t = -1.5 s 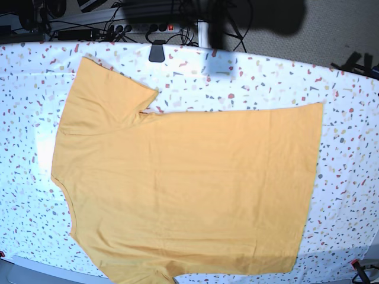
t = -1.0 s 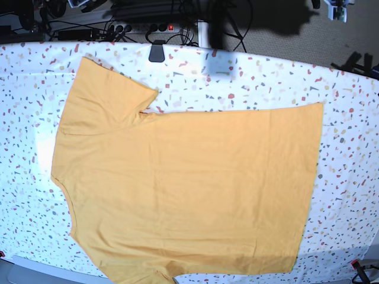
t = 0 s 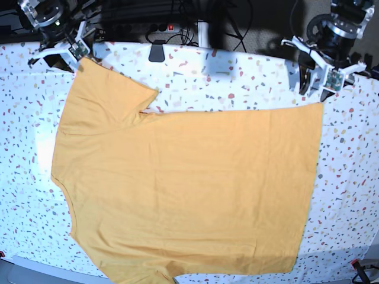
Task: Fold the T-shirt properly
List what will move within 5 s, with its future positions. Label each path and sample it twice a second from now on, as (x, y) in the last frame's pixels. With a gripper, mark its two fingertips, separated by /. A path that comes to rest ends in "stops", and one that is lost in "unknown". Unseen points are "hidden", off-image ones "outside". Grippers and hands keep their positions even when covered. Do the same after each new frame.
robot's left gripper: (320, 96)/(303, 90) (321, 106)/(304, 100) (321, 106)/(304, 100) (321, 106)/(304, 100) (325, 126)/(308, 115) (338, 119)/(320, 104) (313, 115)/(302, 97) (317, 119)/(308, 102) (307, 109)/(306, 109) (309, 113)/(308, 112) (308, 121)/(308, 120)
robot's right gripper: (98, 54)/(83, 68) (91, 56)/(81, 73) (103, 54)/(96, 72) (95, 67)/(95, 68) (94, 68)/(94, 69) (92, 68)/(91, 68) (91, 70)/(90, 70) (90, 70)/(90, 71) (92, 84)/(91, 85) (92, 111)/(91, 112) (92, 115)/(91, 115)

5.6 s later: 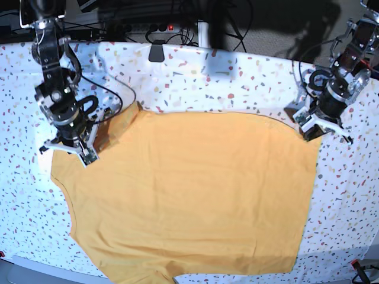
orange T-shirt: (181, 192) (184, 205) (186, 213) (187, 217) (187, 219) (187, 221) (187, 221) (187, 221) (187, 221) (187, 220) (184, 212)
robot's left gripper: (310, 137)/(309, 137) (310, 167)/(309, 167) (294, 203)/(294, 203) (296, 206)/(295, 206) (302, 208)/(302, 207) (307, 208)/(307, 208) (307, 208)/(307, 207) (316, 212)/(304, 207) (298, 209)/(285, 208) (279, 188)/(267, 186) (275, 177)/(263, 176)
robot's right gripper: (96, 152)/(95, 153) (99, 201)/(98, 201) (97, 228)/(97, 229) (100, 245)/(99, 246) (93, 247)/(92, 248) (87, 248)/(86, 248) (99, 254)/(78, 258) (101, 255)/(79, 258) (110, 219)/(89, 222) (109, 193)/(90, 196) (109, 177)/(89, 180)

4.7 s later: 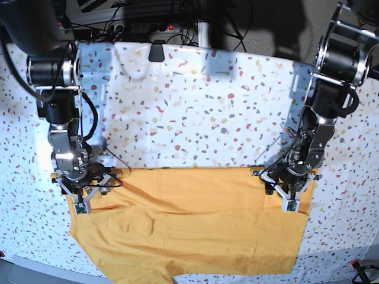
orange T-shirt: (187, 220) (182, 206) (181, 183) (179, 160) (177, 143) (174, 137) (172, 131) (173, 130) stops
robot's left gripper: (278, 184)/(266, 182) (272, 169)/(260, 166) (289, 143)/(277, 139) (289, 115)/(276, 110) (279, 101)/(265, 96) (279, 93)/(265, 87) (272, 91)/(257, 87) (275, 89)/(260, 85) (277, 98)/(262, 93) (277, 98)/(262, 93) (278, 109)/(262, 104)
robot's right gripper: (109, 188)/(90, 190) (107, 170)/(87, 174) (113, 142)/(93, 149) (117, 106)/(96, 115) (92, 80)/(71, 88) (91, 78)/(70, 86) (91, 69)/(70, 79) (89, 70)/(68, 79) (88, 70)/(67, 80) (81, 73)/(60, 84) (84, 100)/(61, 113)

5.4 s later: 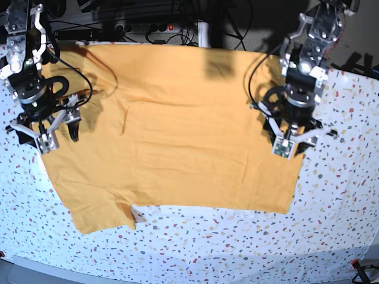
robot's left gripper: (292, 153)/(277, 147) (304, 218)/(287, 213) (303, 248)/(285, 244) (308, 236)/(295, 234) (297, 201)/(285, 202) (301, 194)/(290, 196) (278, 197)/(267, 199) (274, 198)/(273, 198) stops
robot's right gripper: (80, 141)/(55, 152) (83, 170)/(57, 180) (83, 168)/(57, 178) (90, 161)/(64, 169) (93, 157)/(67, 165) (92, 154)/(67, 162) (95, 154)/(69, 162) (93, 159)/(67, 167) (69, 192)/(50, 189) (61, 182)/(43, 178) (64, 172)/(50, 169)

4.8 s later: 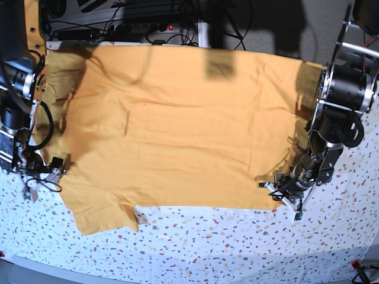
orange T-shirt: (171, 129) (170, 129) (169, 130) (169, 126) (169, 120) (170, 121) (169, 115) (167, 105) stops
robot's left gripper: (275, 196)/(274, 196) (275, 196)/(274, 196) (270, 205)/(269, 204) (275, 192)/(273, 191) (282, 188)/(281, 188) (288, 196)/(286, 196) (289, 183)/(288, 183) (292, 161)/(290, 161) (299, 146)/(289, 142) (302, 145)/(288, 138) (298, 165)/(283, 159)
robot's right gripper: (62, 180)/(45, 176) (59, 170)/(55, 169) (59, 179)/(58, 179) (52, 167)/(52, 167) (39, 153)/(38, 153) (35, 165)/(34, 166) (33, 165)/(32, 165) (34, 134)/(34, 134) (38, 121)/(23, 127) (45, 159)/(28, 162) (65, 189)/(51, 189)

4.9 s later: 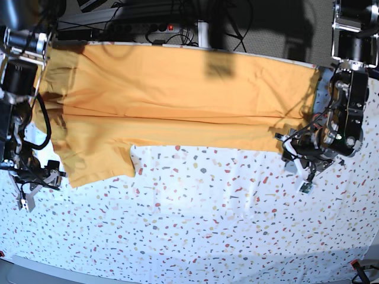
orange T-shirt: (166, 103) (166, 103) (166, 103) (167, 103) (168, 101) (172, 94) (173, 92) (173, 91) (173, 91) (173, 91) (176, 106)
robot's left gripper: (298, 162)/(284, 156) (296, 145)/(283, 140) (291, 147)/(289, 146) (290, 153)/(289, 153) (286, 158)/(285, 157) (302, 124)/(301, 124) (304, 108)/(303, 107) (310, 107)/(300, 101) (327, 114)/(311, 106) (299, 120)/(282, 113) (284, 103)/(269, 97)
robot's right gripper: (63, 189)/(48, 189) (69, 165)/(60, 165) (65, 167)/(64, 167) (67, 176)/(67, 176) (68, 164)/(68, 164) (30, 125)/(29, 125) (34, 105)/(34, 105) (50, 88)/(36, 92) (54, 112)/(38, 116) (62, 120)/(45, 125) (94, 100)/(78, 105)

